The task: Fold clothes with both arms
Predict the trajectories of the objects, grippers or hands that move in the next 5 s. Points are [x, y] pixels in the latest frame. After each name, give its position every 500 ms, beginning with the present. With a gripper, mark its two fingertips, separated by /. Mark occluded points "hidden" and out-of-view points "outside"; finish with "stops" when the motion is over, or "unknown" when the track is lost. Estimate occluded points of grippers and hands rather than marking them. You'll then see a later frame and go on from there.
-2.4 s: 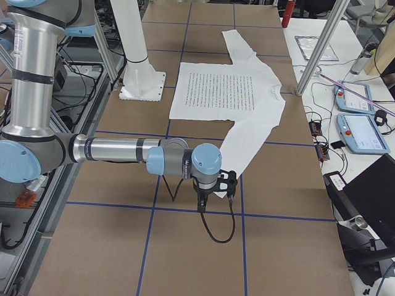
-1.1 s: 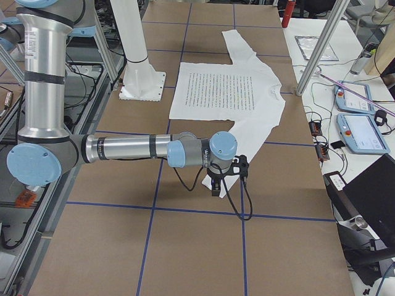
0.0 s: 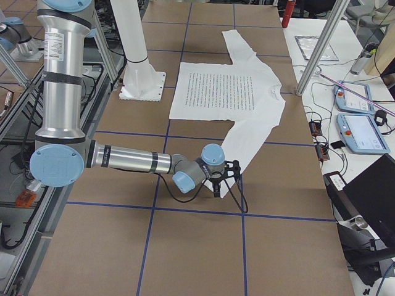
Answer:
white long-sleeved printed shirt: [232, 103] [232, 103] [232, 103] [232, 103] [232, 102] [232, 101] [233, 100] [232, 96] [232, 91] [231, 88] [230, 87]
robot's right gripper: [216, 176]/[217, 193] [214, 178]/[215, 194] [212, 180]/[213, 195] [213, 182]/[214, 194] [214, 184]/[214, 190] [217, 183]/[217, 185] [224, 165]/[224, 166] [238, 127]/[238, 128] [248, 79]/[248, 80] [245, 49]/[245, 49] [240, 50]/[240, 50]

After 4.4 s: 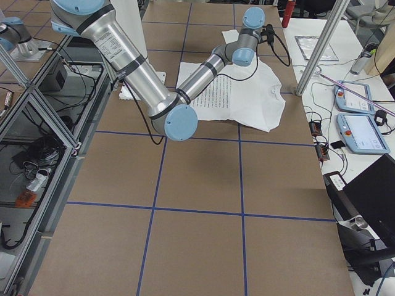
robot's left gripper: outside/[225, 3] outside/[224, 3] outside/[224, 3] outside/[224, 3] outside/[224, 3] outside/[226, 4] [227, 6]/[227, 11] [225, 18]/[227, 23] [226, 24]/[228, 28] [227, 25]/[229, 30] [226, 28]/[228, 33]
robot's right gripper: [246, 55]/[246, 55] [242, 47]/[242, 48] [238, 57]/[238, 58] [232, 64]/[232, 65] [226, 61]/[227, 65] [229, 56]/[232, 66] [236, 63]/[239, 73] [242, 91]/[246, 102] [240, 114]/[245, 127] [239, 120]/[243, 134] [239, 120]/[243, 134]

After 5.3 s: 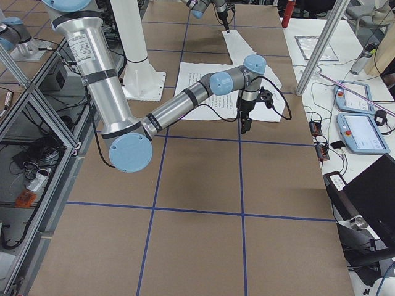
robot's left gripper: [226, 29]/[227, 34] [226, 30]/[228, 34] [227, 30]/[228, 34] [226, 31]/[228, 34] [227, 32]/[228, 34] [228, 34]/[228, 34] [231, 33]/[231, 33] [240, 27]/[240, 27] [239, 22]/[239, 22] [243, 22]/[244, 22] [243, 26]/[243, 26]
robot's right gripper: [238, 119]/[243, 133] [238, 119]/[242, 133] [238, 117]/[242, 131] [238, 117]/[242, 131] [237, 117]/[242, 131] [238, 116]/[242, 131] [229, 125]/[233, 140] [220, 140]/[223, 156] [218, 143]/[220, 160] stops

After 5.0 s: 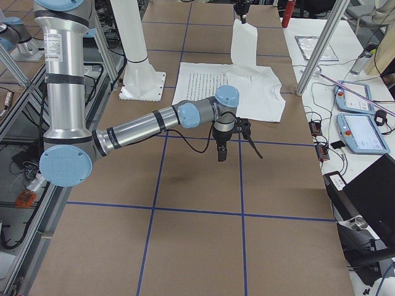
white long-sleeved printed shirt: [230, 83] [229, 86] [229, 90] stops
robot's left gripper: [243, 27]/[243, 27] [245, 39]/[246, 39] [244, 58]/[244, 58] [239, 69]/[239, 70] [234, 79]/[234, 79] [230, 85]/[230, 85] [223, 90]/[223, 90] [217, 91]/[221, 92] [216, 77]/[221, 78] [215, 55]/[218, 58] [213, 46]/[215, 50]
robot's right gripper: [218, 144]/[220, 161] [219, 146]/[221, 162] [220, 146]/[221, 162] [220, 142]/[222, 159] [221, 136]/[223, 153] [222, 136]/[224, 152] [222, 136]/[224, 153] [224, 135]/[226, 153] [225, 128]/[226, 145] [214, 114]/[214, 129] [197, 105]/[196, 117]

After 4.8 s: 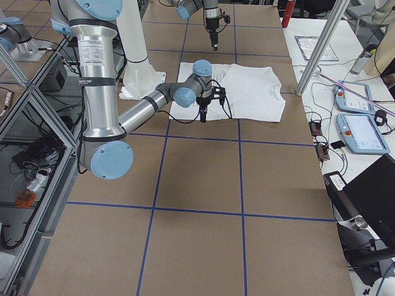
robot's left gripper: [213, 48]/[215, 52] [213, 45]/[215, 50] [209, 45]/[212, 49] [205, 43]/[206, 46] stops
robot's right gripper: [204, 108]/[204, 122] [189, 102]/[188, 115] [181, 104]/[179, 116] [177, 108]/[176, 119] [176, 111]/[174, 122] [176, 110]/[174, 120] [176, 111]/[174, 120] [175, 112]/[174, 121] [175, 113]/[173, 120] [174, 114]/[172, 120] [173, 116]/[172, 119]

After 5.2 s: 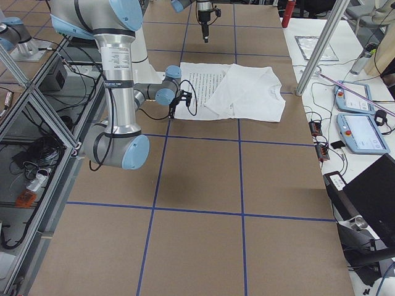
robot's left gripper: [205, 40]/[206, 44] [204, 40]/[206, 44] [200, 43]/[202, 48] [188, 53]/[191, 58] [185, 57]/[188, 63] [183, 60]/[185, 65] [181, 61]/[183, 66] [181, 62]/[183, 66] stops
robot's right gripper: [172, 116]/[172, 118] [173, 112]/[173, 113] [175, 109]/[175, 109] [178, 106]/[178, 106] [180, 105]/[180, 106] stops

